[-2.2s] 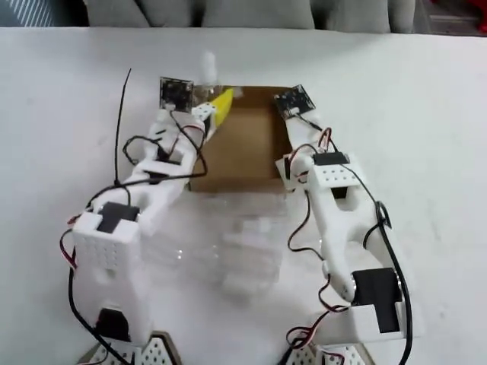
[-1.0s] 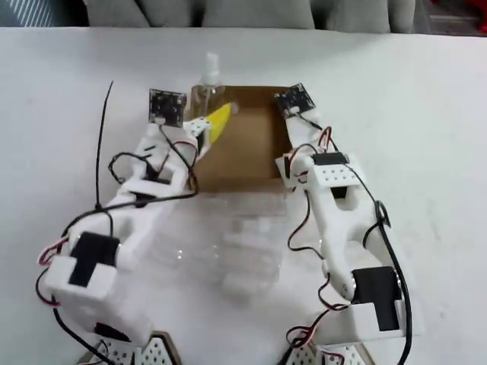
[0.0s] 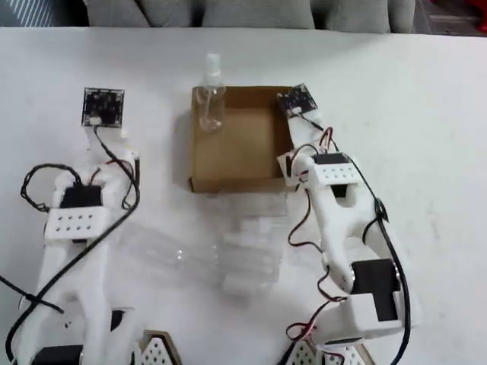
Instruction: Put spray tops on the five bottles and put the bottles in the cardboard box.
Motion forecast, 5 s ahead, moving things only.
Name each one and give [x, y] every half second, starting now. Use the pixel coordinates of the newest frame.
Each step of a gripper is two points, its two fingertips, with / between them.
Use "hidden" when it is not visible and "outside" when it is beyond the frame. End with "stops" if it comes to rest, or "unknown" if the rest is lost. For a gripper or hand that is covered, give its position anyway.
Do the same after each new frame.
clear plastic bottle: [172, 254] [172, 254] [172, 254] [172, 254] [172, 254] [172, 254] [172, 254] [172, 254] [173, 253] [154, 248] [134, 234]
clear plastic bottle: [240, 260] [240, 260] [240, 260] [240, 260] [240, 260] [240, 260] [240, 261] [239, 264] [234, 272] [231, 275] [230, 275]
white spray top with tube: [227, 287] [227, 287] [227, 287] [227, 287] [227, 287] [227, 287] [227, 287] [227, 288] [224, 295] [213, 317] [207, 327]
left gripper: [112, 152]/[126, 153] [121, 176]/[128, 189] [130, 200]/[131, 224] [139, 224]/[133, 260] [170, 234]/[159, 274] [179, 236]/[170, 274] [179, 240]/[172, 277] [178, 241]/[171, 276] [175, 239]/[176, 274] [147, 227]/[166, 264] [120, 209]/[156, 226]
right gripper: [291, 150]/[301, 142] [314, 174]/[325, 166] [337, 197]/[349, 190] [361, 221]/[372, 214] stops

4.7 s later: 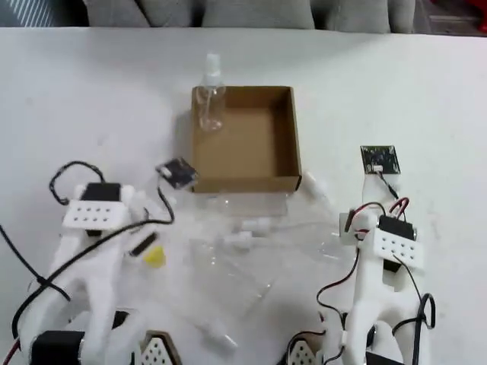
clear plastic bottle: [145, 245] [126, 227] [106, 208] [91, 206] stops
clear plastic bottle: [230, 275] [230, 275] [230, 275] [230, 275] [230, 275] [230, 275] [230, 274] [230, 272] [230, 272] [230, 272] [237, 251]
white spray top with tube: [207, 327] [207, 327] [207, 327] [207, 327] hidden hidden hidden hidden hidden hidden [213, 293]
left gripper: [134, 222]/[160, 259] [111, 201]/[153, 205] [84, 189]/[127, 182] [66, 189]/[106, 181] stops
right gripper: [361, 221]/[372, 214] [361, 221]/[372, 214] [345, 221]/[355, 212] [250, 270]/[254, 256] [208, 344]/[208, 326] [202, 356]/[200, 338] [193, 351]/[191, 333] [192, 344]/[190, 325] [194, 342]/[192, 324] [196, 340]/[195, 322] [200, 299]/[202, 280]

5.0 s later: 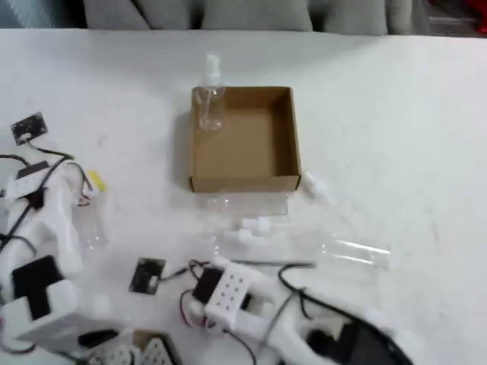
clear plastic bottle: [237, 251] [240, 254] [242, 257] [243, 257] [243, 257] [243, 257] [245, 256] [246, 253] [247, 255] [247, 259] [247, 265]
clear plastic bottle: [344, 251] [344, 282] [344, 308] stops
white spray top with tube: [213, 293] [213, 284] [213, 278] [213, 278] [213, 278] [213, 278] [215, 279] [220, 280] [225, 276] [231, 272] [305, 250]
right gripper: [200, 299]/[202, 280] [206, 284]/[205, 264] [213, 274]/[208, 253] [227, 280]/[215, 261] [236, 287]/[216, 272] [234, 292]/[212, 276] [234, 294]/[214, 279] [231, 289]/[219, 279] [234, 283]/[224, 275] [239, 278]/[230, 271] [310, 254]/[308, 246]

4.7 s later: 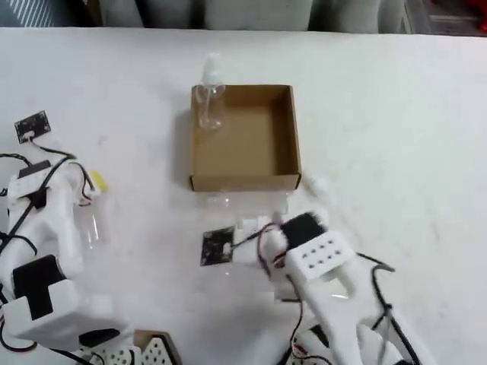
white spray top with tube: [251, 255] [341, 246] [392, 240] [386, 239] [400, 234] [403, 233] [406, 234] [407, 228] [391, 222] [373, 212] [372, 205]
right gripper: [259, 260]/[250, 252] [344, 250]/[346, 241] [392, 245]/[400, 235] [390, 247]/[396, 236] [416, 255]/[428, 241] [430, 253]/[451, 240] [438, 242]/[460, 233] [429, 219]/[451, 214] [406, 201]/[429, 198] [384, 188]/[407, 186] [383, 188]/[408, 182]

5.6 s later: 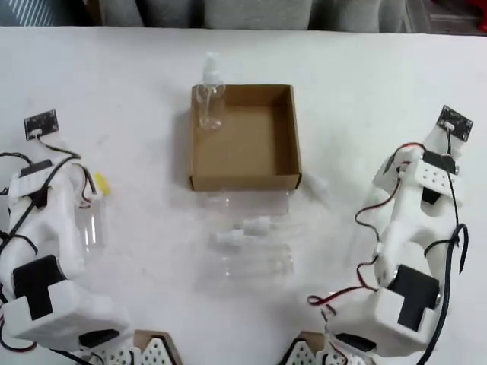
clear plastic bottle: [89, 211] [92, 211] [92, 211] [93, 208] [95, 205] [97, 202] [128, 195] [159, 188] [190, 181] [184, 177] [180, 173]
white spray top with tube: [371, 201] [372, 199] [373, 198] [347, 171] [313, 137] [280, 103] [255, 96] [229, 88] [204, 81] [189, 88] [177, 93]
left gripper: [69, 189]/[108, 187] [72, 188]/[110, 187] [72, 188]/[110, 187] [74, 185]/[113, 183] [76, 180]/[115, 178] [78, 176]/[118, 173] [113, 167]/[153, 172] [148, 158]/[189, 170] [183, 149]/[224, 169] [173, 148]/[217, 161] [165, 148]/[211, 154]
right gripper: [374, 183]/[399, 186] [368, 181]/[390, 186] [371, 182]/[386, 187] [339, 156]/[357, 158] [299, 122]/[323, 122] [259, 88]/[288, 85] [231, 81]/[267, 75] [203, 75]/[245, 64] [174, 68]/[223, 54] [161, 73]/[201, 58] [150, 77]/[184, 60]

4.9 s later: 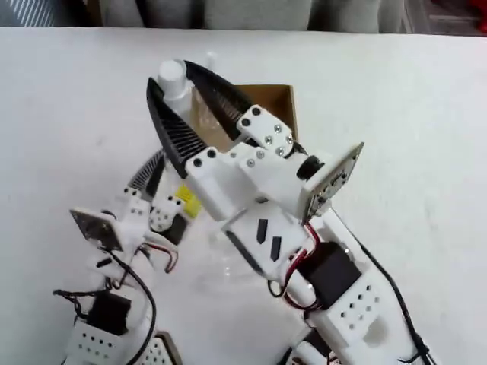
white spray top with tube: [177, 93] [177, 95] [168, 103] [171, 123] [178, 129] [182, 129] [181, 133] stops
right gripper: [150, 78]/[184, 61] [150, 79]/[183, 62] [143, 90]/[171, 74] [148, 111]/[173, 96] [159, 117]/[182, 105] [166, 118]/[189, 107] [164, 123]/[187, 112] [164, 126]/[186, 115] [170, 132]/[195, 120] [181, 145]/[213, 128] [193, 159]/[232, 136]

